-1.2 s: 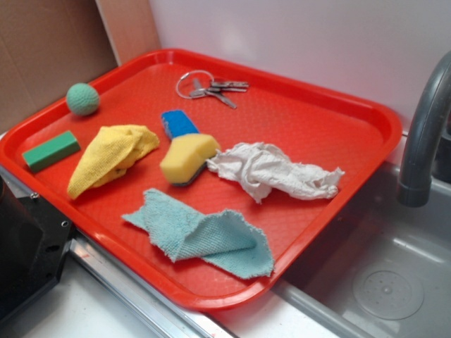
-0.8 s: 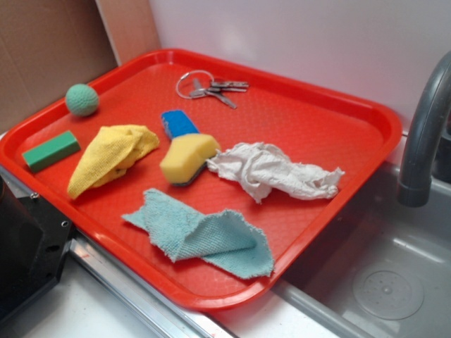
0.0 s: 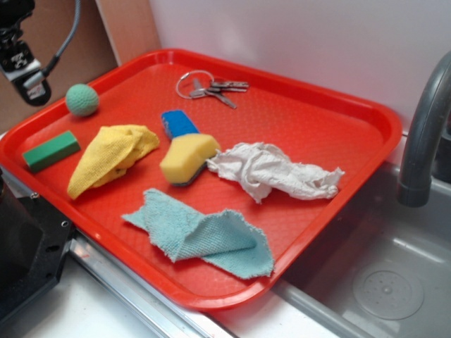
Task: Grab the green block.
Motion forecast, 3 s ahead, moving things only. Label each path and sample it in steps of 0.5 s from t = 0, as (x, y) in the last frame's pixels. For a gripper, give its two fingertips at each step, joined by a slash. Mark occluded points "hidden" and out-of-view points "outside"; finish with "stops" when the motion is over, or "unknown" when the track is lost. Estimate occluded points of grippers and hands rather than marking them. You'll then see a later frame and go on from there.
green block: (51, 151) (51, 151) (52, 152) (54, 132) (67, 81) (102, 18) (130, 11)
black robot gripper: (39, 102)/(20, 82) (53, 134)/(32, 112) (67, 164)/(48, 140) (66, 151)/(51, 129) (84, 98)/(67, 78) (131, 33)/(108, 15) (168, 25)/(142, 9)

